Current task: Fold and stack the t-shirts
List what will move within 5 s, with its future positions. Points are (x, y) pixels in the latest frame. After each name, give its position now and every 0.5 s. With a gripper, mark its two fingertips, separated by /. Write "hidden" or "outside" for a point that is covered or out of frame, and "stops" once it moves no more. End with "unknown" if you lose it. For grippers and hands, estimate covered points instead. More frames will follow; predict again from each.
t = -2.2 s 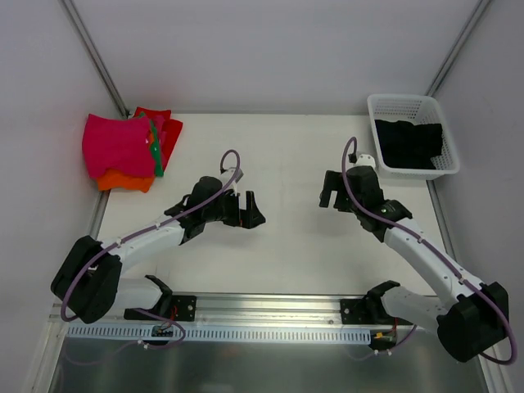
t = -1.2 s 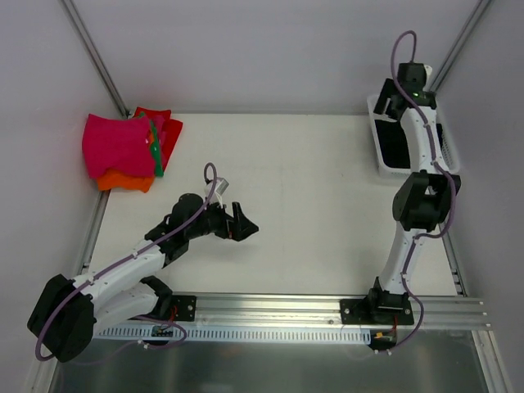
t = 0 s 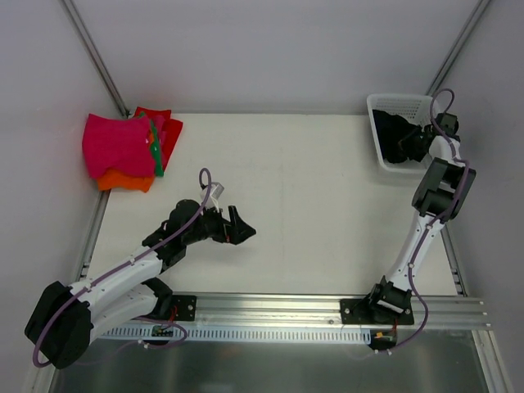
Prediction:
black t-shirt: (402, 138) (378, 127) (324, 150) (321, 178) (344, 163) (281, 186) (229, 213) (229, 213) (231, 212) (241, 216) (256, 221)
robot's left gripper: (236, 226)/(254, 230) (236, 228)/(255, 231) (227, 214)/(247, 216) (217, 194)/(241, 194) (218, 197)/(242, 196) (207, 196)/(231, 193) (207, 196)/(233, 193) (201, 208)/(222, 201) (220, 212)/(220, 212) (243, 208)/(243, 208) (282, 266)/(282, 266)
robot's right gripper: (388, 147)/(388, 147) (375, 92)/(375, 92) (321, 123)/(321, 123) (332, 147)/(332, 147) (380, 121)/(380, 121) (244, 200)/(260, 197) (272, 176)/(298, 170) (292, 182)/(321, 178) (303, 188)/(332, 186) (309, 202)/(336, 201) (313, 200)/(342, 201)

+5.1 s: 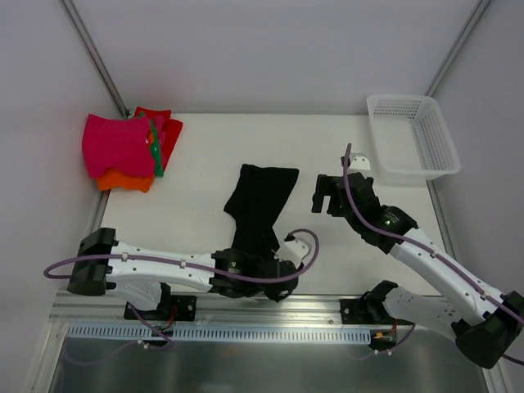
black t-shirt: (260, 222) (270, 250) (270, 261) (269, 264) (269, 264) (273, 262) (292, 263) (308, 264) (308, 264) (306, 261) (306, 258)
robot's left gripper: (284, 282)/(284, 282) (292, 339)/(294, 343) (273, 281)/(299, 305) (222, 232)/(251, 238) (213, 232)/(243, 236) (214, 234)/(244, 237) (216, 235)/(245, 238) (241, 240)/(268, 250) (288, 245)/(309, 264) (279, 244)/(301, 261) (285, 252)/(291, 256)
robot's right gripper: (315, 196)/(345, 198) (315, 183)/(345, 186) (305, 186)/(332, 190) (272, 227)/(291, 230) (259, 225)/(274, 228) (268, 221)/(268, 221) (331, 214)/(331, 214) (353, 223)/(353, 223) stops

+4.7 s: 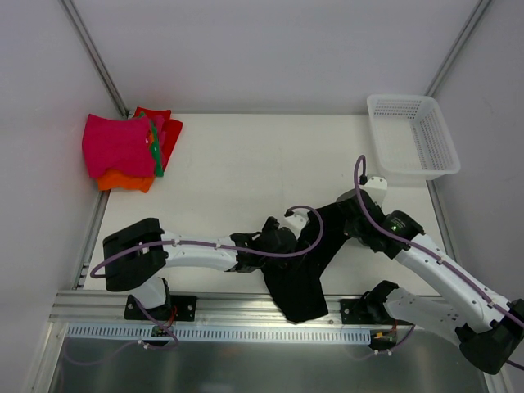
black t-shirt: (305, 260) (307, 258) (309, 256) (312, 254) (312, 254) (310, 252) (305, 234) (299, 232) (301, 236) stops
robot's left gripper: (277, 241)/(298, 257) (288, 255)/(288, 256) (243, 228)/(258, 235) (246, 227)/(271, 244) (276, 248)/(293, 270) (281, 254)/(288, 262) (274, 239)/(274, 240) (231, 209)/(234, 210) (215, 197)/(222, 200) (249, 210)/(274, 228) (268, 216)/(288, 232)

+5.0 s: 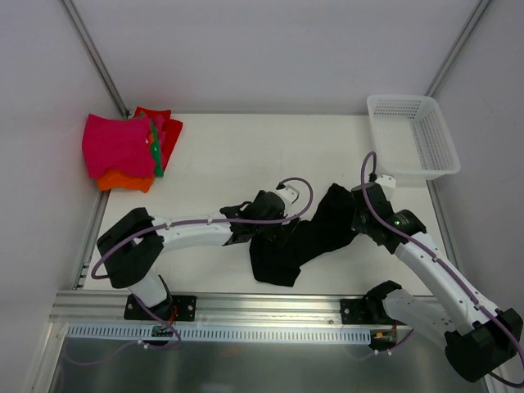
black t-shirt: (302, 237) (302, 237) (302, 237) (302, 237) (302, 236) (298, 230) (283, 214) (252, 211) (221, 207) (226, 194) (251, 173)
robot's left gripper: (266, 217)/(287, 233) (282, 206)/(301, 223) (284, 204)/(303, 220) (283, 214)/(300, 228) (288, 225)/(288, 225) (275, 218)/(275, 218) (231, 176)/(231, 176) (205, 172)/(205, 172) (185, 162)/(185, 162) (176, 151)/(176, 151) (232, 129)/(232, 129)
robot's right gripper: (361, 221)/(361, 221) (361, 222)/(361, 222) (361, 223)/(361, 223) (362, 223)/(362, 223) (363, 223)/(363, 223) (363, 224)/(363, 224) (361, 225)/(361, 225) (356, 221)/(356, 221) (347, 216)/(358, 220) (342, 220)/(369, 227) (323, 205)/(348, 211)

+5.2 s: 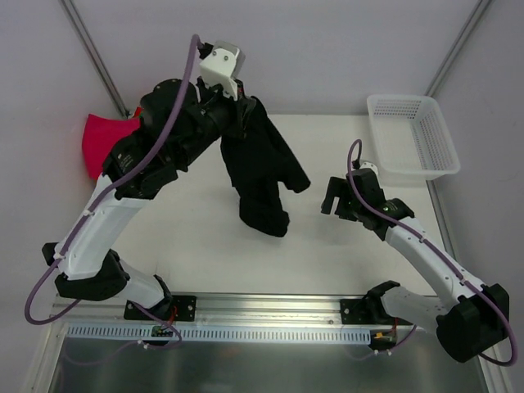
black t-shirt: (261, 165) (252, 169) (242, 172) (240, 184) (221, 196) (207, 205) (194, 224) (194, 224) (194, 224) (193, 224) (196, 221)
robot's left gripper: (254, 101)/(254, 101) (224, 94)/(224, 94) (251, 113)/(251, 113) (229, 108)/(229, 108) (219, 111)/(219, 111) (143, 133)/(143, 133) (183, 172)/(183, 172) (180, 176)/(180, 176) (178, 183)/(178, 183) (178, 188)/(178, 188) (190, 196)/(190, 196)
robot's right gripper: (324, 205)/(349, 211) (326, 203)/(352, 209) (327, 204)/(353, 210) (329, 205)/(355, 211) (326, 205)/(352, 211) (314, 210)/(338, 214) (273, 225)/(289, 227) (253, 237)/(267, 242) (232, 228)/(245, 232) (231, 230)/(231, 231) (237, 224)/(237, 224)

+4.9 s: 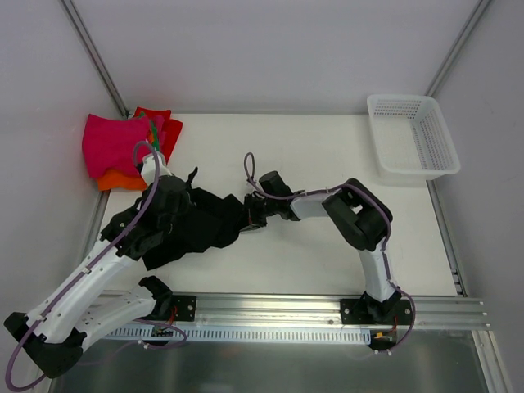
black t-shirt: (192, 224) (210, 208) (234, 201) (253, 213) (260, 223) (264, 228) (264, 228) (260, 227) (248, 222) (235, 216) (233, 218)
robot's left gripper: (186, 193)/(186, 193) (204, 208)/(204, 208) (241, 233)/(241, 233) (276, 268)/(293, 275) (269, 236)/(299, 249) (227, 192)/(255, 195) (259, 187)/(259, 187) (255, 191)/(255, 191) (215, 187)/(215, 187) (205, 192)/(205, 192) (205, 193)/(205, 193)
robot's right gripper: (234, 230)/(234, 230) (253, 173)/(253, 173) (265, 139)/(265, 139) (269, 139)/(269, 139) (264, 144)/(282, 146) (278, 187)/(298, 185) (289, 225)/(290, 225) (293, 230)/(293, 230) (296, 230)/(296, 230) (279, 242)/(289, 243) (265, 242)/(269, 243)

